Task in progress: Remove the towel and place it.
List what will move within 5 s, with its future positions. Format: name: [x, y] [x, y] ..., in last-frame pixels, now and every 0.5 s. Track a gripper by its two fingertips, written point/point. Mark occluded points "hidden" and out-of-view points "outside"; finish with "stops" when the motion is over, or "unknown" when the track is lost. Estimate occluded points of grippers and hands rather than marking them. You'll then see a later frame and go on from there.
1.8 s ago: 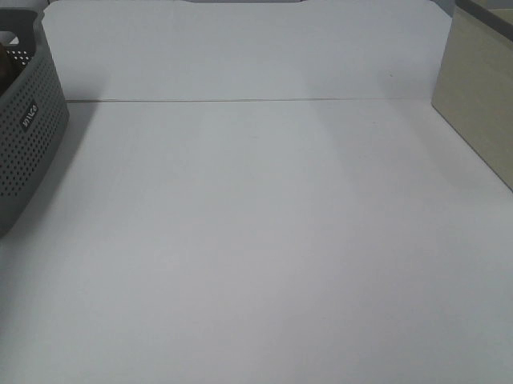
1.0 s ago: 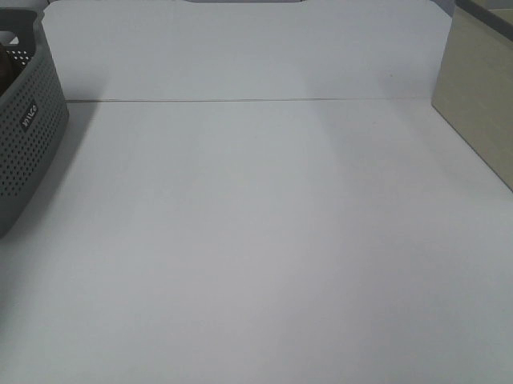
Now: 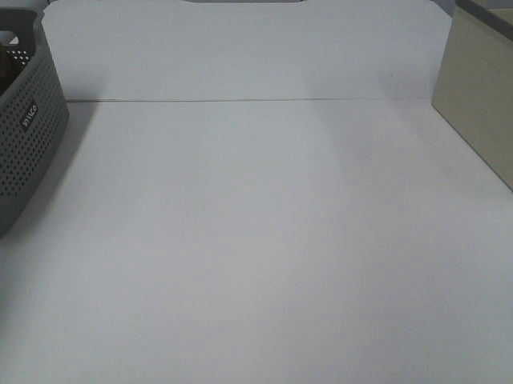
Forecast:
brown towel: [4, 69] [4, 69] [6, 75] [7, 64] [30, 64] [84, 95] [117, 82] [149, 70] [156, 70] [164, 69] [171, 69]
right gripper: outside outside outside outside outside outside outside [346, 101]/[373, 65] [289, 102]/[315, 71] [233, 104]/[257, 77] [227, 100]/[236, 92]

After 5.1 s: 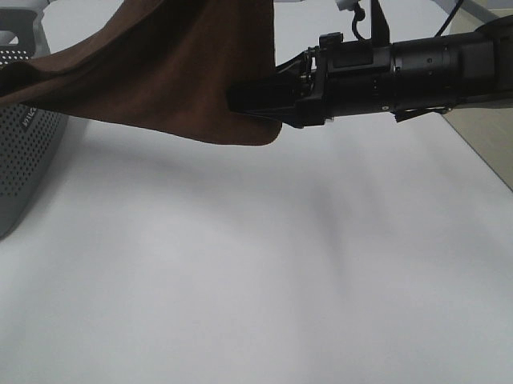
brown towel: [172, 69] [178, 70] [196, 62] [253, 64] [281, 55] [308, 45] [283, 26] [247, 27] [259, 27] [250, 21] [249, 27]
right gripper: [227, 99]/[233, 94] [234, 104]/[238, 100] [269, 106]/[271, 102] outside outside outside outside outside outside outside outside

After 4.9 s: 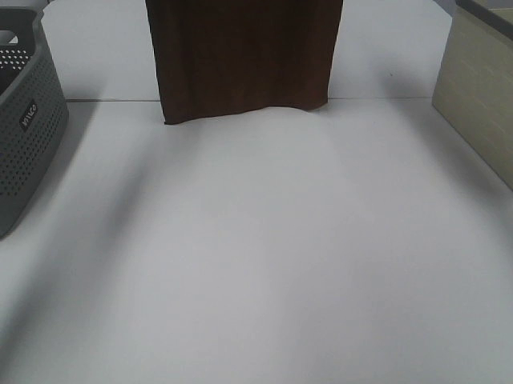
brown towel: [243, 22] [268, 40] [262, 47] [248, 50] [243, 66] [241, 87] [246, 131] [247, 206] [244, 252] [244, 267] [243, 270]
right gripper: outside outside outside outside outside [439, 6]/[444, 2] [448, 59]/[451, 53] [452, 195]/[456, 187] [445, 301]/[450, 294] [434, 362]/[441, 356] outside

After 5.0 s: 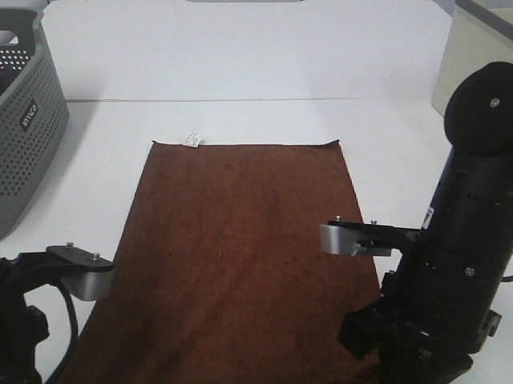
left gripper: outside outside outside outside [136, 275]/[80, 244] [128, 158]/[66, 149] [154, 156]/[100, 149] [171, 161]/[122, 156] [174, 156]/[124, 155] [176, 157]/[131, 158] [176, 158]/[143, 160]
right gripper: outside outside outside outside [363, 229]/[432, 243] [358, 125]/[426, 134] [339, 139]/[397, 138] [324, 150]/[375, 147] [322, 153]/[370, 151] [315, 155]/[358, 152] [312, 157]/[344, 154]

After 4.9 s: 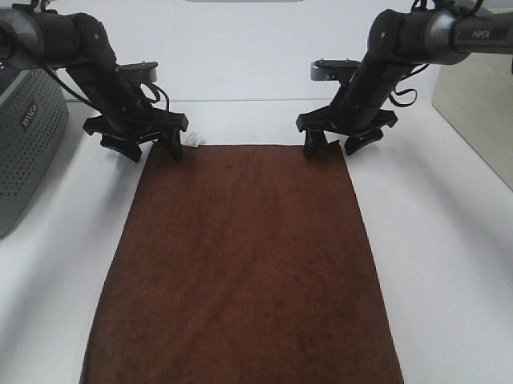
brown towel: [243, 270] [244, 270] [249, 267] [255, 263] [255, 252] [252, 240] [250, 236] [250, 238] [250, 240] [250, 244] [250, 247]
left gripper: [178, 158]/[136, 160] [172, 158]/[161, 159] [172, 152]/[167, 154] [174, 146]/[169, 148] [175, 111]/[170, 113] [175, 81]/[170, 83] [175, 75]/[170, 78] [177, 80]/[172, 83] [180, 85]/[175, 89] [182, 96]/[177, 99] [182, 98]/[177, 101]
right gripper: [309, 157]/[349, 153] [320, 159]/[330, 157] [322, 142]/[326, 141] [321, 121]/[325, 120] [318, 94]/[322, 95] [316, 73]/[320, 74] [314, 68]/[318, 70] [312, 75]/[316, 78] [309, 83]/[313, 85] [307, 91]/[311, 94] [309, 93]/[313, 96]

